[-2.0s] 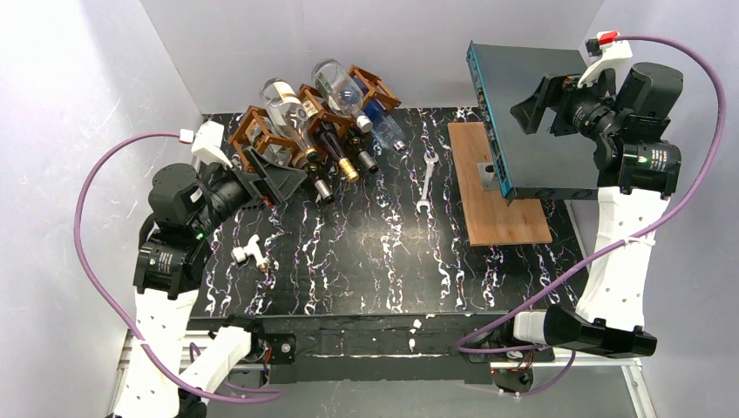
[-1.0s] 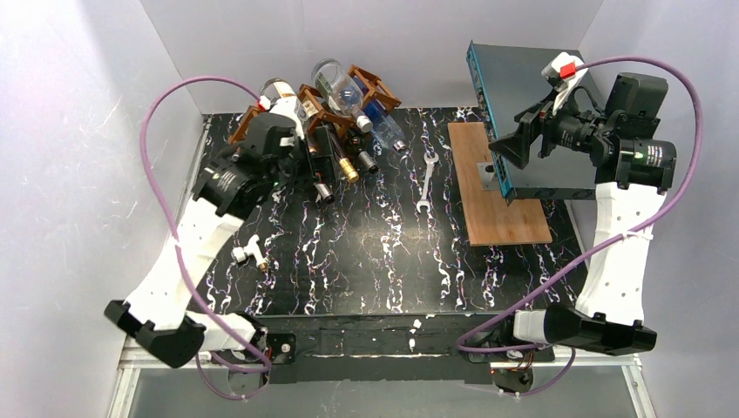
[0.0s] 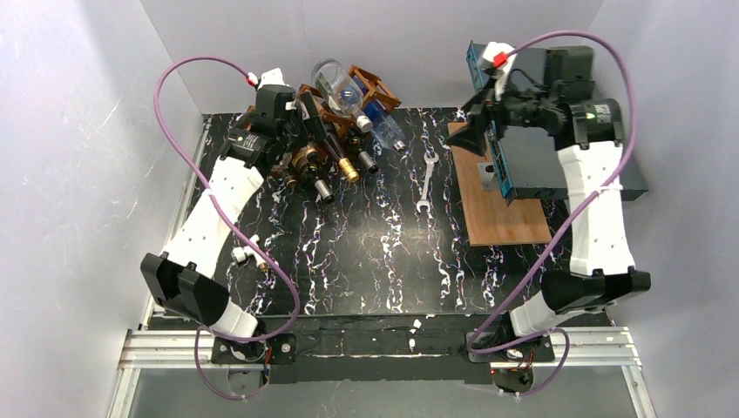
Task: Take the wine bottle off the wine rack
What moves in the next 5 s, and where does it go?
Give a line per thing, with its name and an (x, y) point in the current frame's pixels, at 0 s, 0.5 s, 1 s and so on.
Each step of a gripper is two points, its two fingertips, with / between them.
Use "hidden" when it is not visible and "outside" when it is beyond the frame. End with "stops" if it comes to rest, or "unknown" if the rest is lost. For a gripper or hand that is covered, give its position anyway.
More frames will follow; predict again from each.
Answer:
robot's left gripper: (290, 138)/(321, 129) (274, 159)/(310, 153) (263, 181)/(299, 176) (257, 182)/(294, 178) stops
robot's right gripper: (446, 138)/(463, 108) (385, 148)/(400, 119) (359, 141)/(380, 115) (350, 128)/(376, 111) (348, 124)/(371, 112) (347, 121)/(367, 111) (348, 120)/(366, 113) (347, 115)/(366, 109) (346, 121)/(363, 115) (344, 119)/(364, 111) (343, 115)/(362, 109)

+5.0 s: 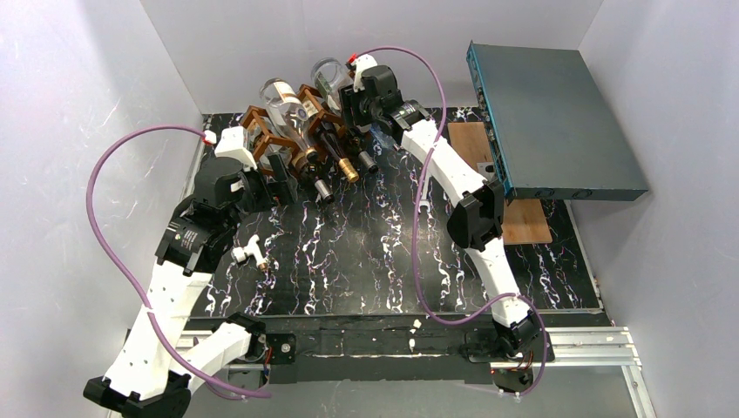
robot's left gripper: (258, 185)/(295, 181) (258, 185)/(295, 181) (260, 185)/(297, 181) (261, 185)/(297, 181) (262, 186)/(298, 181) (266, 187)/(302, 182) (274, 186)/(308, 180) (281, 184)/(314, 177) (283, 184)/(315, 177) (292, 175)/(323, 166) (306, 130)/(332, 113)

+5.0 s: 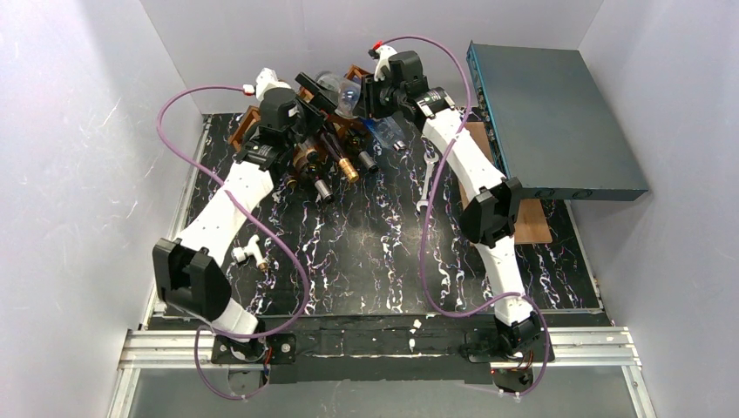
robot's left gripper: (315, 116)/(337, 94) (325, 110)/(342, 84) (323, 97)/(351, 84) (316, 108)/(343, 133) (333, 99)/(349, 132) (344, 92)/(357, 125) (346, 85)/(358, 117) (346, 85)/(357, 114) stops
robot's right gripper: (355, 109)/(366, 107) (360, 105)/(371, 104) (361, 107)/(372, 105) (362, 107)/(372, 104) (362, 106)/(372, 103) (362, 106)/(372, 104) (362, 106)/(372, 104) (362, 104)/(372, 103) (357, 102)/(371, 99) (357, 99)/(373, 94) (361, 95)/(376, 91)

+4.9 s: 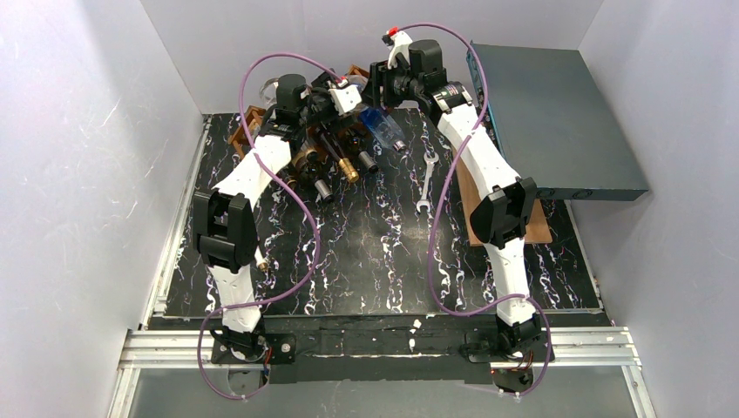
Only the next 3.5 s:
robot's right gripper: (358, 97)/(373, 92) (362, 94)/(376, 90) (366, 93)/(377, 90) (366, 92)/(377, 89) (367, 85)/(378, 81) (364, 80)/(375, 76) (361, 75)/(372, 70) (356, 73)/(370, 67)

